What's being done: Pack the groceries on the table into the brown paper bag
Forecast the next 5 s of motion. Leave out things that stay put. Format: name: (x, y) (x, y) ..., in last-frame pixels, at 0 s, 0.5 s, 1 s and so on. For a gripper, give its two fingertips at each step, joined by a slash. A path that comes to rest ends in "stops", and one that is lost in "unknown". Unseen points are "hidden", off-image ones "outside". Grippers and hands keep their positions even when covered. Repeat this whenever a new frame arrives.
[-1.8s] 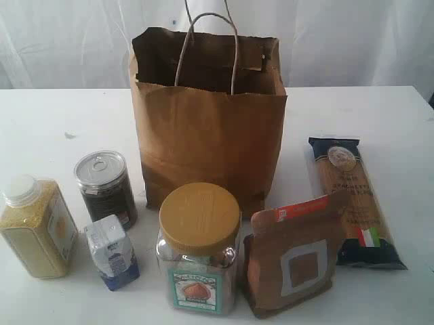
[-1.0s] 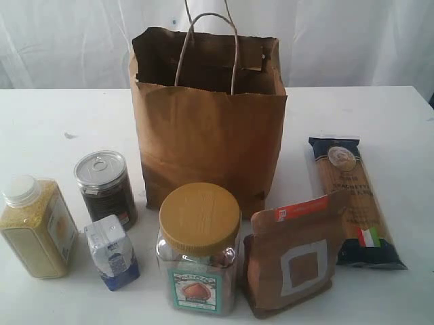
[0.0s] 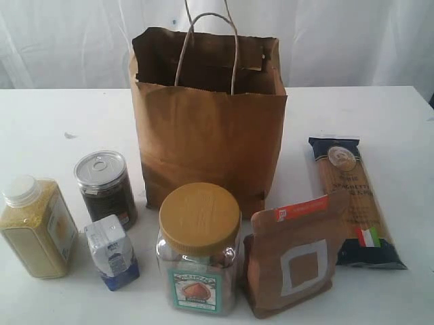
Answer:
clear nut jar with gold lid: (199, 248) (199, 248) (199, 248) (199, 248) (199, 248) (199, 248) (199, 248) (199, 248) (197, 250) (176, 237) (147, 161)
robot's right gripper: outside outside (269, 188)/(316, 152) (177, 218)/(226, 159) (160, 216)/(211, 148) (180, 223)/(230, 161) (167, 233)/(225, 175) (164, 244)/(220, 187) (166, 259)/(220, 202) (157, 253)/(211, 202) (51, 147)/(140, 93)

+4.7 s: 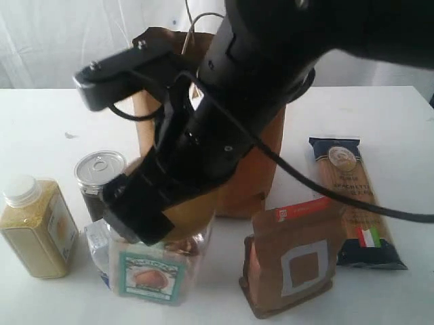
clear nut jar with gold lid: (161, 228) (138, 116) (114, 4) (156, 24) (198, 44) (200, 81) (205, 110) (205, 117) hidden hidden hidden
brown paper bag with handles: (207, 125) (207, 125) (207, 125) (208, 126) (208, 127) (205, 129) (201, 131) (198, 131) stops
robot's right gripper: (127, 233)/(191, 176) (25, 70)/(127, 24) outside outside (158, 29)/outside (168, 64)/(230, 41) (174, 88)/(232, 72) (165, 103)/(223, 97) (163, 104)/(223, 95) (160, 73)/(226, 66) (166, 61)/(234, 55)

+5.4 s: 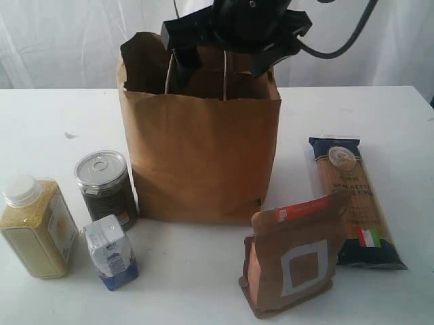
robot's right gripper: (179, 84)/(246, 74) (177, 62)/(249, 55) (193, 80)/(268, 69) (249, 103)/(308, 93) (341, 130)/(365, 124) (357, 206)/(365, 203) (345, 219)/(345, 219) (336, 228)/(336, 228) (388, 243)/(388, 243) (419, 288)/(420, 288) (429, 280)/(429, 280)

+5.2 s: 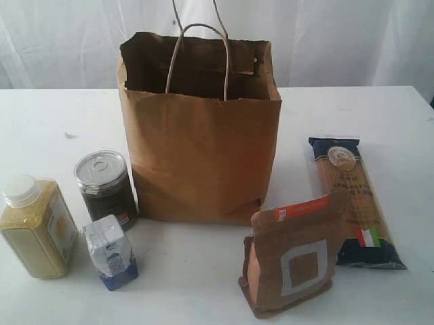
robot's left gripper: outside outside outside outside outside outside (32, 141)/(90, 174) (58, 138)/(107, 174) (66, 120)/(117, 154) (67, 121)/(112, 162) (74, 144)/(108, 184)

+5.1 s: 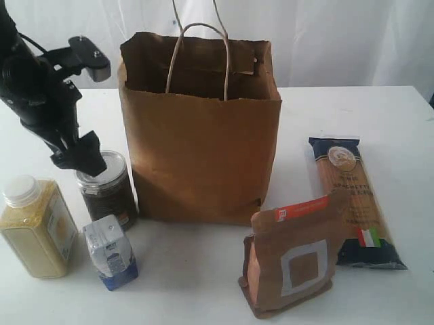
dark can with silver pull-tab lid: (106, 190) (106, 190) (106, 190) (106, 190) (106, 190) (106, 190) (106, 190) (106, 179) (62, 121) (56, 50) (103, 10)
robot's left gripper: (73, 132)/(109, 170) (91, 143)/(121, 178) (86, 142)/(116, 178) (86, 142)/(115, 178) (77, 127)/(109, 166) (79, 144)/(112, 182) (88, 154)/(121, 190) (96, 167)/(121, 195) (35, 99)/(69, 133) outside/(57, 3) outside

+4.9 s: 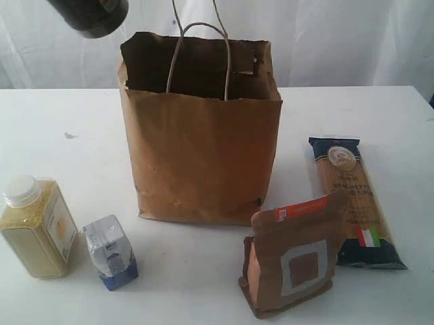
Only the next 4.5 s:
dark can with silver pull-tab lid: (84, 3) (140, 29) (157, 57) (163, 71) stops
robot's left gripper: outside outside/(166, 5) (144, 54)/(182, 75) (154, 59)/(191, 79) (145, 42)/(187, 65) (142, 44)/(188, 68) outside/(162, 24) outside outside outside/(38, 142)

